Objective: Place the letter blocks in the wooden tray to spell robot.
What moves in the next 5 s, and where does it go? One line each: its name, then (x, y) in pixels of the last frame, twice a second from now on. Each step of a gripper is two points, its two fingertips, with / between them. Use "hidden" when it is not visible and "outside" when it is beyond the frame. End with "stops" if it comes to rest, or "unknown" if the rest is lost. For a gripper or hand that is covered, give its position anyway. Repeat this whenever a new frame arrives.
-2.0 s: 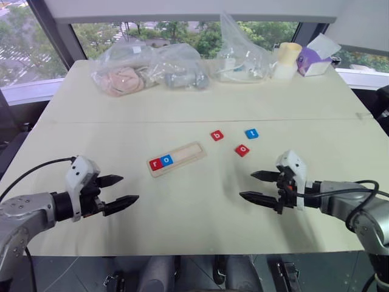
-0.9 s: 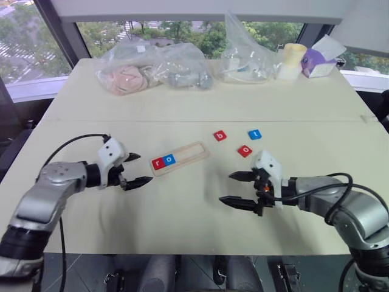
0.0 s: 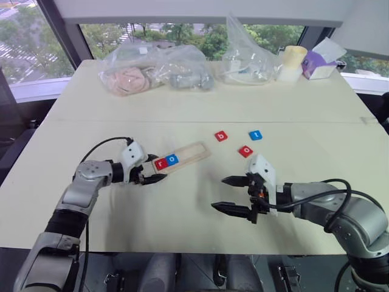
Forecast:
wooden tray: (181, 159) (185, 172) (185, 176) (181, 177) stops
red letter r block: (161, 164) (164, 172) (163, 174) (159, 175) stops
blue letter o block: (172, 160) (176, 171) (175, 174) (172, 175) stops
red letter b block: (221, 136) (221, 136) (217, 136) (212, 136) (210, 135) (208, 135) (206, 135) (219, 135) (242, 149) (246, 173) (243, 175)
red letter o block: (246, 151) (245, 151) (241, 151) (236, 149) (233, 148) hidden hidden hidden (232, 148) stops
blue letter t block: (255, 135) (255, 135) hidden hidden hidden hidden (239, 131) stops
left gripper: (159, 156)/(167, 175) (164, 163)/(167, 185) (159, 157)/(162, 179) (147, 144)/(156, 166) (137, 133)/(153, 155) (139, 137)/(155, 158) (142, 137)/(158, 159) (151, 140)/(166, 162) (168, 147)/(179, 173) (174, 155)/(182, 182) (167, 154)/(173, 182)
right gripper: (221, 181)/(211, 204) (234, 177)/(222, 196) (232, 160)/(218, 174) (221, 136)/(205, 148) (210, 120)/(192, 129) (210, 125)/(195, 134) (210, 129)/(197, 136) (222, 130)/(211, 135) (245, 144)/(234, 148) (258, 156)/(242, 161) (268, 138)/(246, 149)

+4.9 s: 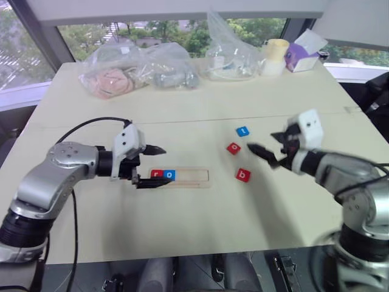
red letter b block: (243, 175) (243, 175) (243, 175) (222, 167) (196, 172) (186, 173) (183, 174) (183, 174) stops
red letter o block: (233, 148) (233, 148) (233, 148) (235, 148) (236, 148) (236, 148) (235, 148) (237, 149) (234, 148) (232, 146) (243, 159)
left gripper: (167, 152)/(173, 180) (169, 160)/(174, 188) (170, 166)/(174, 195) (152, 167)/(158, 194) (147, 168)/(155, 195) (148, 168)/(157, 195) (149, 167)/(158, 194) (154, 158)/(164, 185) (166, 153)/(177, 178) (169, 154)/(181, 179) (173, 156)/(184, 182)
right gripper: (270, 134)/(247, 145) (258, 151)/(242, 167) (246, 167)/(238, 183) (223, 161)/(219, 174) (198, 164)/(195, 178) (188, 164)/(184, 180) (183, 162)/(180, 185) (206, 134)/(196, 156) (233, 133)/(216, 147) (239, 143)/(225, 151) (244, 153)/(235, 159)

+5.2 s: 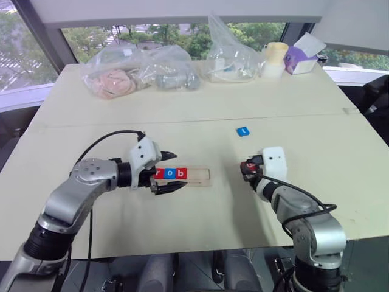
red letter o block: (249, 167) (247, 172) (245, 175) (228, 171) (199, 162) (196, 167) (193, 172) stops
left gripper: (177, 156)/(187, 183) (176, 162)/(182, 191) (172, 167)/(176, 199) (163, 168)/(169, 198) (153, 165)/(160, 193) (153, 164)/(160, 191) (154, 164)/(161, 191) (155, 164)/(163, 191) (156, 163)/(164, 190) (158, 162)/(166, 189) (159, 160)/(167, 186)
right gripper: (248, 161)/(241, 167) (247, 162)/(242, 176) (248, 161)/(246, 185) (228, 158)/(226, 179) (201, 156)/(198, 170) (196, 159)/(193, 177) (193, 161)/(189, 184) (188, 159)/(184, 183) (188, 153)/(185, 179) (193, 148)/(189, 175) (221, 136)/(207, 153)

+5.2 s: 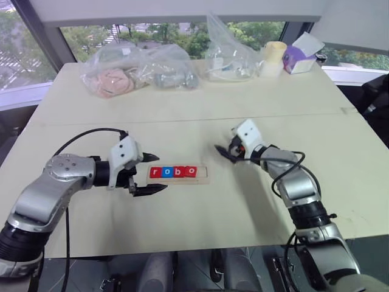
red letter o block: (191, 172) (187, 172) (187, 172) (186, 171) (186, 171) (185, 172) (186, 172) (185, 172) stops
blue letter t block: hidden (237, 130) (241, 130) (240, 158) (236, 169) (232, 170) (233, 172) (211, 165) (204, 169) (197, 172) (194, 172)
left gripper: (160, 159)/(168, 186) (166, 139)/(178, 165) (166, 140)/(177, 167) (178, 158)/(183, 188) (180, 164)/(181, 195) (177, 166)/(179, 199) (172, 167)/(177, 198) (143, 167)/(149, 195) (146, 166)/(152, 193) (148, 164)/(156, 192) (150, 165)/(157, 192)
right gripper: (232, 131)/(215, 145) (238, 125)/(224, 133) (243, 124)/(234, 130) (244, 152)/(234, 159) (255, 147)/(235, 155) (247, 162)/(243, 186) (236, 165)/(235, 178) (215, 159)/(213, 172) (207, 162)/(206, 175) (200, 164)/(199, 178) (198, 161)/(196, 178)

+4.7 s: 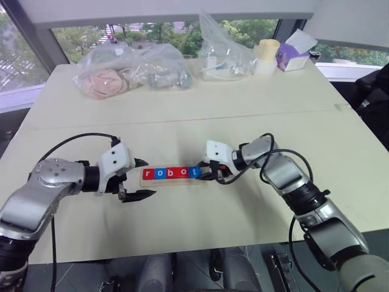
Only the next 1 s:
right gripper: (198, 165)/(196, 178) (198, 158)/(196, 177) (198, 150)/(196, 176)

